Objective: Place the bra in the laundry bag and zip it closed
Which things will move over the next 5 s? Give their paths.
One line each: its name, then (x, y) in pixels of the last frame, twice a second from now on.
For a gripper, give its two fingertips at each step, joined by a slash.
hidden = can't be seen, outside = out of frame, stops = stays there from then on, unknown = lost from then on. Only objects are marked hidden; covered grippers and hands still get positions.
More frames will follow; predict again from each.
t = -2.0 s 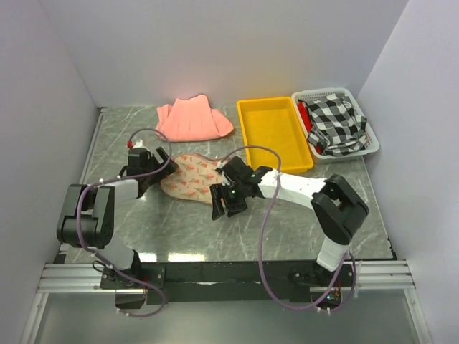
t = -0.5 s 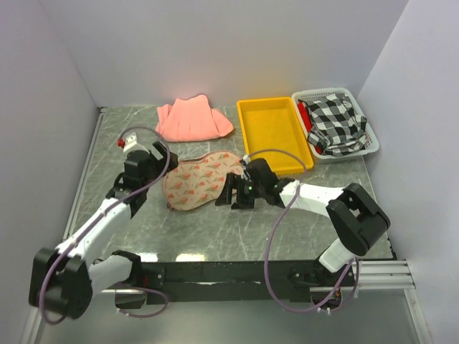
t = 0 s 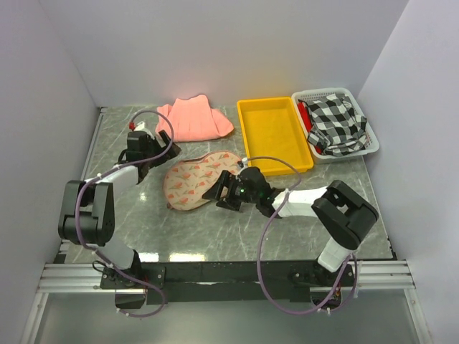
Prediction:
peach patterned laundry bag: (202, 180) (202, 180) (203, 180) (205, 181) (206, 181) (207, 179) (207, 177) (209, 176) stops
left gripper: (180, 150)/(163, 131) (183, 161)/(166, 141) (185, 169)/(167, 149) (187, 177)/(169, 157) (186, 183)/(168, 164) (184, 186)/(169, 169) (183, 188)/(170, 172) (186, 189)/(173, 174) (188, 190)/(176, 176) (191, 191)/(178, 177) (191, 177)/(173, 156)
right gripper: (202, 197)/(217, 206) (199, 198)/(213, 207) (196, 194)/(209, 205) (197, 191)/(211, 204) (201, 188)/(215, 202) (205, 189)/(217, 202) (208, 190)/(217, 202) (208, 190)/(218, 199) (208, 189)/(218, 197) (212, 191)/(219, 196) (210, 186)/(215, 190)

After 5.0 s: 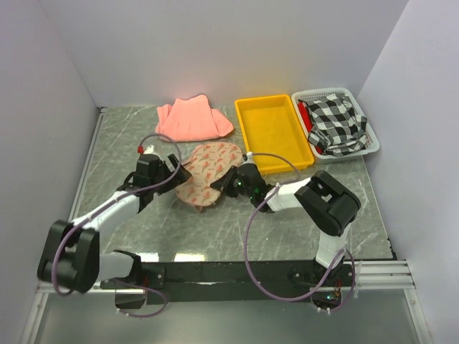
peach patterned laundry bag: (208, 173) (203, 166) (201, 166) (199, 165) (198, 164) (199, 166) (196, 167) (194, 168) (193, 166) (193, 163) (192, 160)
left gripper: (191, 176)/(173, 154) (191, 189)/(169, 172) (191, 197)/(169, 180) (189, 200)/(169, 184) (188, 195)/(167, 180) (189, 191)/(166, 177) (190, 188)/(166, 174) (187, 186)/(163, 175) (189, 187)/(164, 177) (196, 191)/(172, 181) (204, 194)/(180, 184)
right gripper: (210, 186)/(215, 189) (204, 176)/(209, 180) (203, 175)/(207, 179) (202, 173)/(206, 177) (202, 171)/(205, 175) (202, 174)/(206, 178) (199, 175)/(203, 179) (197, 177)/(201, 180) (198, 174)/(201, 177) (198, 169)/(201, 172) (199, 165)/(202, 168)

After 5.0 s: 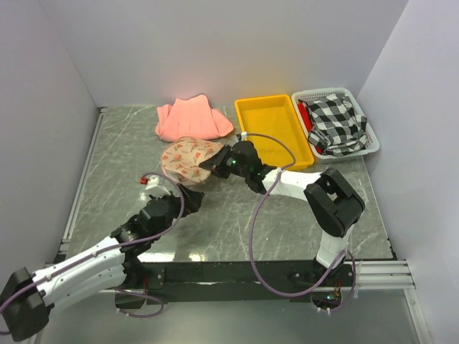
peach patterned laundry bag: (192, 160) (192, 160) (192, 161) (192, 161) (192, 161) (193, 161) (193, 164) (197, 166) (204, 168) (210, 167) (214, 166)
left gripper: (204, 194)/(180, 184) (208, 193)/(190, 184) (209, 190)/(197, 182) (211, 183)/(201, 179) (207, 182)/(201, 179) (201, 182)/(197, 180) (194, 185)/(190, 184) (191, 189)/(188, 189) (193, 195)/(189, 194) (203, 197)/(199, 196) (211, 198)/(208, 196)
right gripper: (199, 165)/(202, 168) (199, 165)/(202, 168) (199, 166)/(202, 168) (199, 166)/(202, 169) (199, 166)/(202, 169) (200, 167)/(203, 170) (200, 170)/(203, 173) (201, 175)/(207, 179) (202, 181)/(213, 186) (203, 188)/(216, 196) (206, 193)/(218, 202)

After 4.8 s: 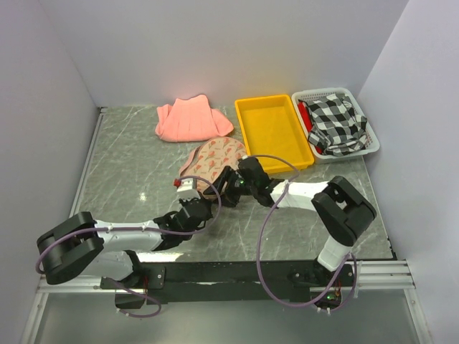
peach patterned laundry bag: (214, 166) (215, 165) (214, 166) (214, 168) (213, 170) (212, 173) (206, 175) (203, 176) (200, 175) (203, 172) (193, 183)
left gripper: (209, 198)/(205, 196) (214, 198)/(211, 196) (216, 199)/(213, 198) (214, 201)/(211, 200) (208, 204)/(205, 203) (198, 207)/(195, 206) (194, 207)/(191, 206) (193, 207)/(190, 206) (195, 206)/(193, 204) (209, 199)/(206, 197) (216, 199)/(213, 197)
right gripper: (204, 192)/(217, 202) (209, 193)/(220, 201) (218, 197)/(222, 201) (217, 198)/(222, 203) (216, 200)/(220, 203) (218, 203)/(221, 205) (219, 203)/(223, 204) (222, 202)/(227, 202) (222, 196)/(238, 200) (222, 197)/(237, 207) (221, 194)/(230, 200)

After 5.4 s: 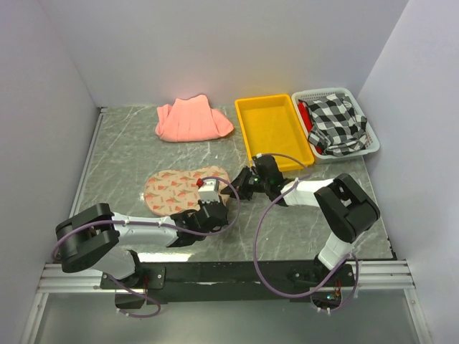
left gripper: (222, 199)/(219, 197) (216, 201)/(213, 199) (210, 203)/(207, 201) (205, 203)/(202, 201) (201, 200)/(198, 198) (199, 198)/(196, 197) (200, 196)/(197, 195) (199, 194)/(196, 193) (200, 193)/(197, 191) (203, 193)/(200, 191) (215, 188)/(211, 185)

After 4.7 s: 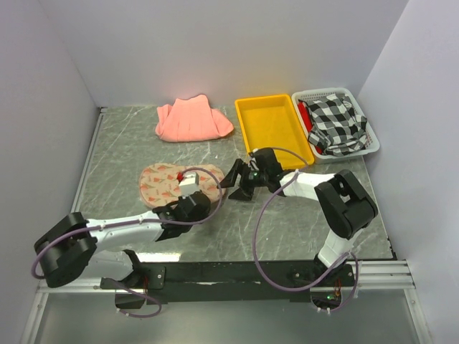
peach patterned laundry bag: (180, 186) (191, 188) stops
left gripper: (204, 193)/(201, 191) (221, 185)/(216, 182) (222, 187)/(218, 184) (215, 188)/(211, 186) (215, 188)/(210, 185) (225, 184)/(220, 181) (217, 184)/(211, 181) (212, 192)/(208, 190) (215, 195)/(211, 193) stops

